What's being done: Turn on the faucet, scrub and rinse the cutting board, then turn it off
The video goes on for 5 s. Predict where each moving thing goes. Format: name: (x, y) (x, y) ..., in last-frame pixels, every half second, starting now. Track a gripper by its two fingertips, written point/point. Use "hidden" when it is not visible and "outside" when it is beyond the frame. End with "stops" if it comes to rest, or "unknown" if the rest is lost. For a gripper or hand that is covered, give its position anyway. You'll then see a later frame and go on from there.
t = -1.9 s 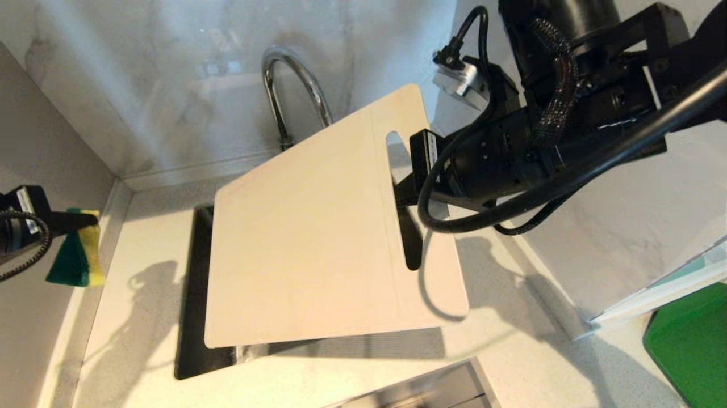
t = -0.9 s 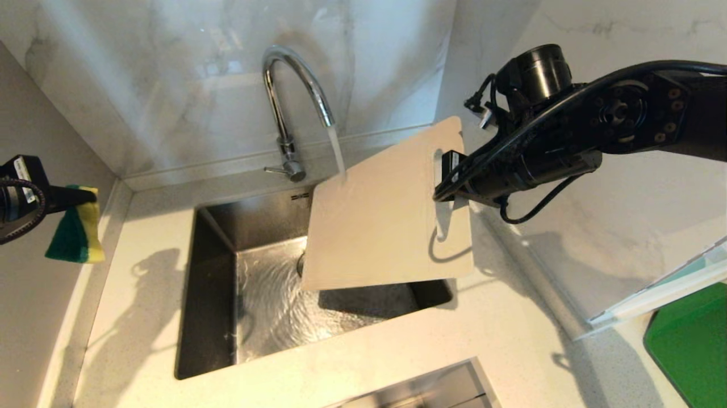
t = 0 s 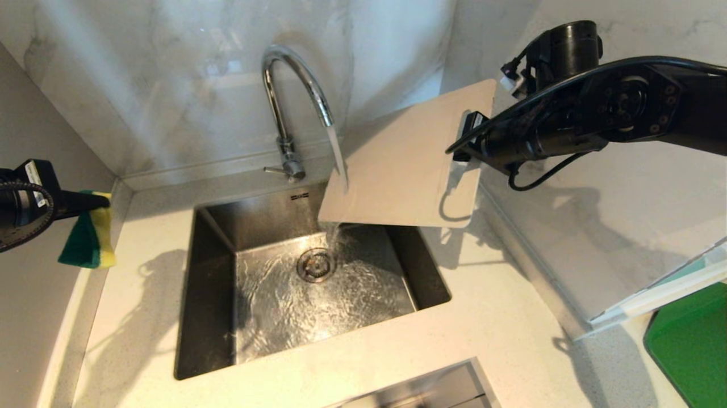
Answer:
beige cutting board: (407, 169) (384, 176) (354, 190) (340, 198) (338, 202) (339, 216) (344, 224) (350, 231) (353, 243) (325, 277) (313, 298)
green and yellow sponge: (90, 232) (89, 236) (87, 237) (89, 238) (92, 240) (94, 238) (119, 225) (144, 211) (172, 199) (242, 206) (270, 216)
robot's left gripper: (93, 209)/(95, 208) (92, 213)/(94, 212) (92, 213)/(94, 212) (91, 212)/(93, 211) (98, 217)/(99, 216) (98, 215)/(100, 214) (110, 206)/(112, 205) (150, 187)/(151, 186) (174, 178)/(176, 178) (250, 179)/(252, 179) (301, 194)/(303, 194)
robot's right gripper: (451, 156)/(455, 158) (431, 162)/(434, 165) (394, 179)/(399, 181) (371, 203)/(375, 204) (374, 204)/(378, 206) (382, 215)/(387, 217) (393, 224)/(398, 226) (406, 227)/(411, 229) (401, 236)/(407, 238) (368, 275)/(374, 276) (365, 273)/(371, 274)

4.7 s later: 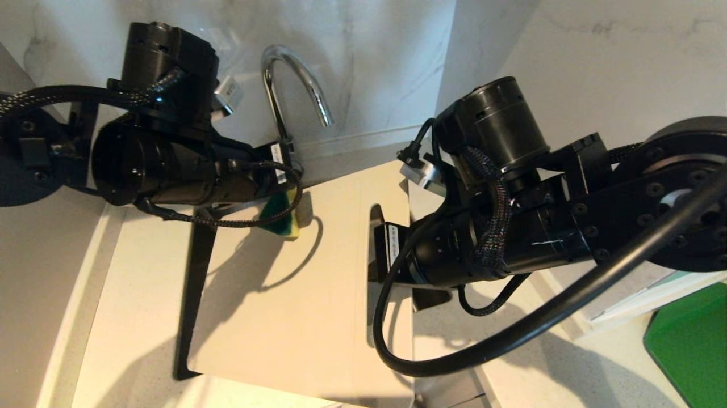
beige cutting board: (309, 292) (317, 302) (317, 307) (318, 308) (318, 284) (316, 266) (328, 249) (330, 247) (318, 245) stops
green and yellow sponge: (279, 211) (262, 221) (240, 225) (213, 203) (226, 199) (255, 235) (266, 257) (243, 281) (198, 288) (212, 239) (226, 189)
robot's left gripper: (287, 182)/(289, 182) (296, 205)/(298, 204) (262, 217)/(264, 216) (222, 186)/(224, 186) (237, 172)/(239, 171) (269, 214)/(271, 214) (274, 232)/(276, 231) (248, 262)/(250, 262) (189, 274)/(191, 273) (149, 214)/(151, 213) (235, 164)/(237, 163)
robot's right gripper: (364, 275)/(370, 276) (368, 267)/(374, 267) (372, 256)/(378, 257) (377, 256)/(383, 257) (373, 241)/(378, 243) (371, 228)/(377, 229) (373, 213)/(379, 214) (373, 208)/(379, 210) stops

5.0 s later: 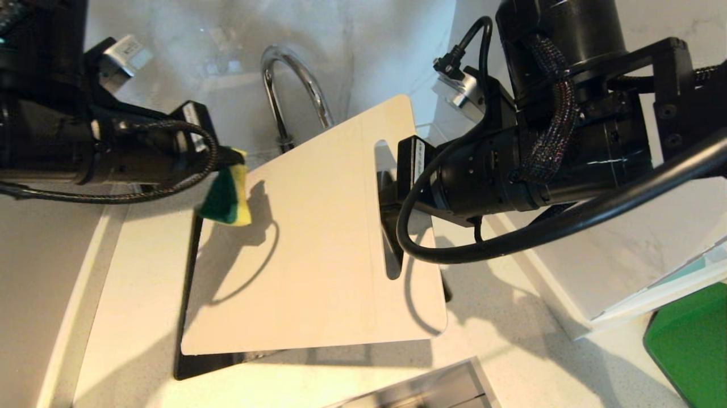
beige cutting board: (316, 243) (323, 236) (330, 230) (336, 226) (335, 229) (338, 230) (349, 228) (339, 224) (335, 229) (330, 229) (332, 219)
green and yellow sponge: (226, 189) (214, 217) (202, 244) (187, 255) (185, 191) (252, 181) (249, 223) (190, 244) (168, 197) (232, 209) (284, 270)
robot's left gripper: (235, 164)/(237, 163) (279, 192)/(281, 191) (242, 241)/(243, 240) (190, 240)/(192, 239) (163, 152)/(164, 150) (266, 154)/(267, 153) (255, 209)/(257, 208) (189, 232)/(190, 232) (140, 158)/(141, 157) (252, 177)/(254, 176) (309, 240)/(311, 239)
robot's right gripper: (373, 204)/(379, 206) (380, 206)/(386, 207) (391, 185)/(397, 187) (395, 185)/(401, 187) (394, 189)/(400, 191) (393, 187)/(399, 190) (396, 186)/(401, 188) (398, 183)/(403, 186) (397, 190)/(403, 192) (389, 187)/(395, 190) (391, 179)/(397, 182)

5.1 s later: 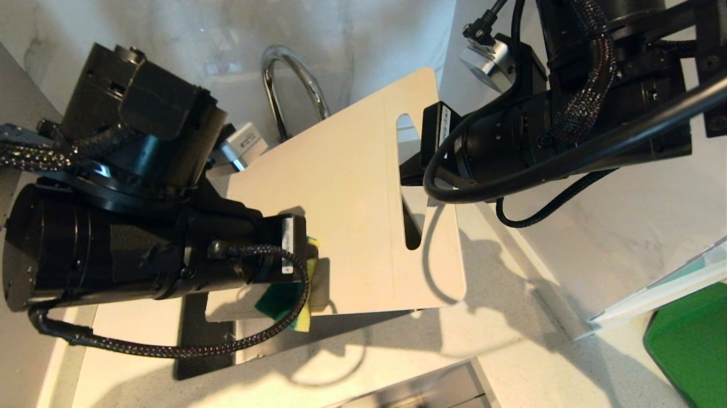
beige cutting board: (334, 215) (349, 209) (344, 205) (348, 222) (382, 254) (441, 282) (494, 268) (529, 256) (537, 259) (498, 251) (485, 246)
green and yellow sponge: (289, 288) (252, 322) (191, 311) (137, 290) (115, 282) (112, 287) (112, 290) stops
robot's left gripper: (308, 257)/(310, 257) (270, 298)/(272, 298) (201, 288)/(203, 288) (137, 266)/(139, 265) (120, 255)/(121, 254) (118, 266)/(120, 265) stops
robot's right gripper: (393, 177)/(398, 180) (396, 172)/(401, 175) (400, 167)/(406, 170) (406, 168)/(412, 171) (437, 231)/(443, 234) (504, 259)/(509, 264) (567, 255)/(573, 260) (609, 245)/(615, 252) (617, 250)/(623, 260) (581, 248)/(585, 256) (578, 235)/(582, 243)

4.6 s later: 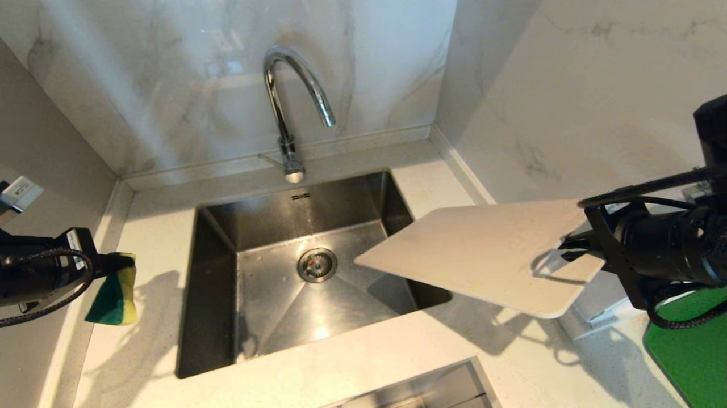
beige cutting board: (488, 249) (484, 245) (479, 240) (468, 224) (457, 213) (446, 202) (452, 212) (458, 225) (463, 244) (461, 261) (459, 274)
green and yellow sponge: (114, 291) (115, 293) (116, 295) (118, 298) (117, 301) (116, 304) (118, 307) (121, 311) stops
robot's left gripper: (120, 269)/(122, 268) (119, 272)/(121, 271) (121, 272)/(123, 271) (123, 277)/(124, 276) (123, 279)/(125, 278) (122, 280)/(123, 279) (121, 282)/(123, 281) (127, 288)/(129, 287) stops
robot's right gripper: (577, 246)/(581, 253) (583, 239)/(587, 247) (586, 241)/(591, 248) (561, 228)/(564, 236) (543, 216)/(546, 224) (526, 201)/(529, 208) (525, 207)/(529, 214) (546, 222)/(550, 229) (545, 258)/(549, 265) (546, 297)/(552, 307) (531, 323)/(538, 334)

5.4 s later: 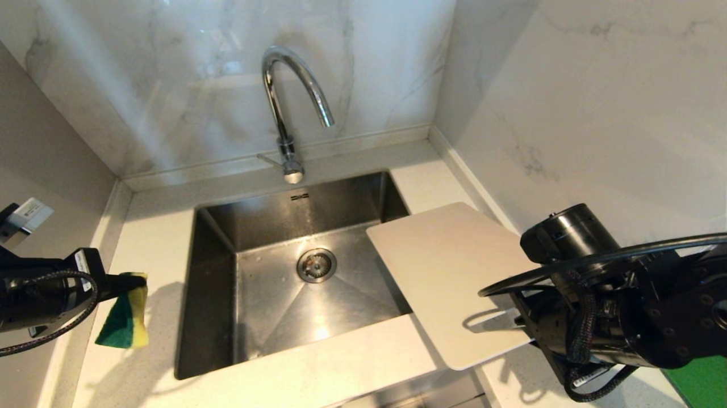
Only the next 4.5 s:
beige cutting board: (458, 279) (459, 282) (454, 287) (449, 293) (444, 298) (452, 298) (460, 299) (468, 299) (465, 299) (459, 298)
green and yellow sponge: (125, 313) (125, 312) (132, 312) (139, 312) (147, 312) (154, 310) (161, 309) (168, 307) stops
robot's left gripper: (132, 290)/(134, 288) (133, 288)/(134, 287) (139, 288)/(140, 287) (151, 289)/(153, 288) (155, 289)/(157, 288) (165, 284)/(167, 283) (170, 286)/(171, 284) (174, 285)/(176, 284) stops
robot's right gripper: (529, 330)/(536, 340) (529, 330)/(535, 341) (505, 340)/(511, 350) (505, 355)/(511, 366) (504, 367)/(511, 378) (505, 378)/(512, 391) (519, 382)/(526, 394) (530, 376)/(537, 388) (529, 370)/(539, 390) (521, 353)/outside

